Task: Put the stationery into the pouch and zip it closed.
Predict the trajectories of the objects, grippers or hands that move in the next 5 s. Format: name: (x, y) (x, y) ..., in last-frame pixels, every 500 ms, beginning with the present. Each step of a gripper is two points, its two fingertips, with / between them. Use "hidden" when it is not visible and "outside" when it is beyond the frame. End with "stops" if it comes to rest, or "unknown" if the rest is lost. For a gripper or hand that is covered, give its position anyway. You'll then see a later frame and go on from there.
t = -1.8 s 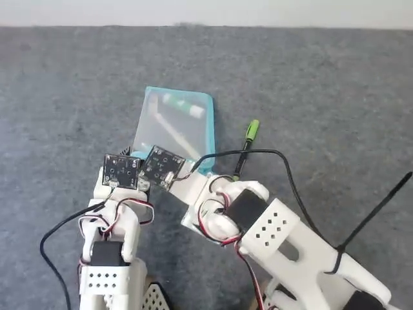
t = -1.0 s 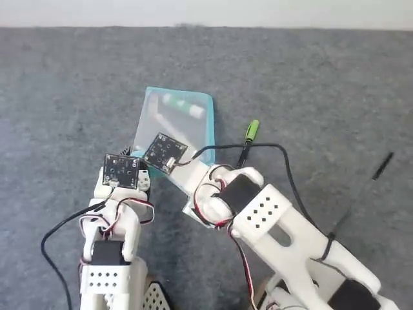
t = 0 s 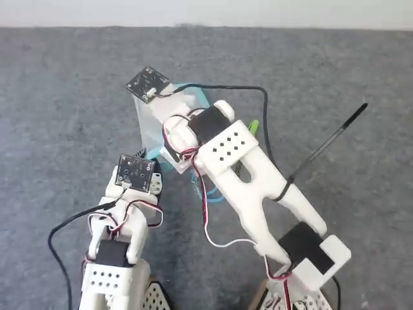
green and black marker: (244, 155) (244, 155) (244, 155) (244, 155) (244, 155) (244, 155) (244, 153) (238, 153) (220, 173) (214, 187) (206, 180)
left gripper: (145, 149)/(149, 151) (139, 148)/(143, 151) (133, 148)/(137, 151) (132, 148)/(136, 151) (134, 149)/(138, 152) stops
right gripper: (173, 146)/(192, 134) (203, 142)/(225, 132) (228, 141)/(252, 132) (234, 148)/(258, 140) (234, 153)/(259, 146) (227, 157)/(253, 150) (235, 159)/(255, 154) (237, 160)/(242, 157) (224, 180)/(228, 176) (216, 191)/(220, 187) (207, 183)/(214, 177)

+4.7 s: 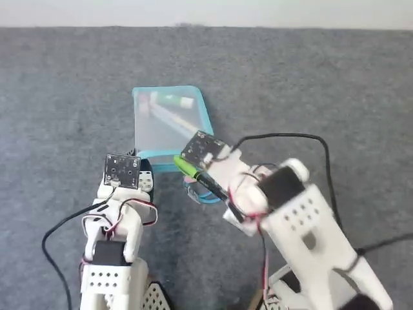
green and black marker: (215, 191) (199, 172) (184, 153) (172, 138) (171, 140) (172, 139) stops
right gripper: (214, 194)/(219, 189) (202, 175)/(211, 168) (190, 157)/(204, 148) (188, 144)/(205, 133) (204, 164)/(221, 152) (204, 177)/(220, 164) (201, 183)/(217, 170) (197, 191)/(214, 177) (192, 194)/(209, 179) (184, 190)/(202, 175) (176, 186)/(196, 171)

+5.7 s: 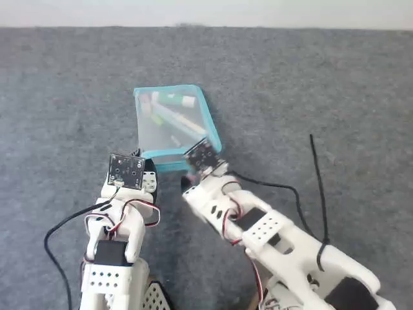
blue-trimmed mesh pouch: (176, 128) (176, 128) (194, 145) (191, 141) (190, 140) (190, 140) (189, 139) (183, 130) (183, 116) (191, 103) (192, 106)
green and black marker: (173, 138) (173, 138) (192, 147) (192, 145) (192, 145) (192, 145) (191, 143) (184, 137) (183, 120) (190, 102) (192, 105)
light blue pen: (180, 125) (180, 125) (200, 142) (198, 140) (197, 139) (197, 139) (196, 137) (187, 129) (186, 113) (193, 98) (194, 100)
pale pink and cream pen: (179, 119) (179, 119) (205, 136) (202, 134) (201, 133) (201, 133) (199, 131) (189, 123) (186, 108) (194, 94) (196, 96)
green and white glue stick: (174, 99) (174, 99) (214, 116) (209, 113) (207, 112) (207, 112) (204, 110) (189, 104) (185, 92) (195, 82) (197, 82)
pink eraser: (145, 105) (145, 105) (185, 108) (180, 107) (177, 107) (177, 107) (175, 106) (160, 103) (156, 92) (169, 77) (173, 80)
left gripper: (139, 149)/(143, 152) (139, 149)/(143, 152) (142, 149)/(146, 153) (142, 149)/(145, 153) (141, 149)/(145, 153) (141, 149)/(145, 153) (141, 149)/(146, 153) (140, 150)/(148, 154) (138, 150)/(154, 153) (142, 153)/(167, 157) (167, 158)/(197, 171)
right gripper: (183, 176)/(194, 170) (210, 179)/(215, 175) (185, 210)/(188, 205) (195, 197)/(227, 165) (198, 192)/(235, 154) (193, 190)/(222, 160) (197, 178)/(217, 154) (202, 162)/(214, 150) (209, 145)/(214, 141) (215, 137)/(220, 133) (216, 138)/(220, 134)

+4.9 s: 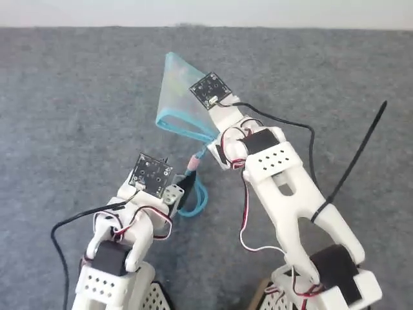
blue-trimmed mesh pouch: (192, 103) (190, 116) (189, 123) (191, 126) (203, 123) (214, 119) (220, 119) (218, 126) (217, 136) stops
green and black marker: (192, 102) (192, 115) (196, 121) (201, 125) (209, 124) (218, 123) (221, 122) (218, 129) (219, 141) (218, 145) (219, 145)
light blue pen: (194, 98) (195, 110) (199, 116) (204, 119) (212, 118) (219, 117) (223, 116) (220, 121) (220, 131) (220, 135) (220, 135)
pale pink and cream pen: (196, 94) (198, 106) (201, 112) (206, 115) (213, 114) (219, 112) (222, 111) (220, 115) (219, 123) stops
green and white glue stick: (197, 82) hidden hidden (210, 104) (214, 100) (218, 97) (218, 93) (216, 94) (215, 99) stops
pink eraser: (172, 77) (174, 92) (177, 98) (180, 100) (185, 97) (190, 95) (190, 95) (185, 99) (185, 105) stops
left gripper: (167, 158)/(196, 170) (168, 159)/(200, 174) (167, 159)/(186, 168) (166, 158)/(171, 161) (166, 158)/(170, 161) (166, 157)/(170, 161) (166, 157)/(170, 161) (166, 157)/(182, 168) (150, 152)/(191, 167) (126, 141)/(173, 147) (125, 139)/(172, 142)
right gripper: (216, 134)/(221, 130) (213, 151)/(218, 147) (215, 156)/(219, 152) (220, 156)/(224, 152) (235, 149)/(240, 146) (250, 143)/(255, 140) (261, 140)/(269, 137) (265, 142)/(281, 138) (265, 144)/(288, 139) (266, 150)/(291, 144) (267, 159)/(292, 152)

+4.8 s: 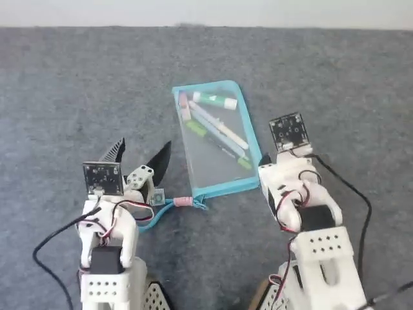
left gripper: (124, 138)/(171, 141) (126, 141)/(172, 145) (126, 141)/(172, 145) (126, 146)/(173, 150) (128, 169)/(176, 176) (129, 187)/(179, 198) stops
right gripper: (267, 153)/(292, 146) (267, 168)/(292, 161) (267, 174)/(292, 167) (267, 182)/(292, 174) (268, 198)/(291, 189) (270, 210)/(290, 201) stops

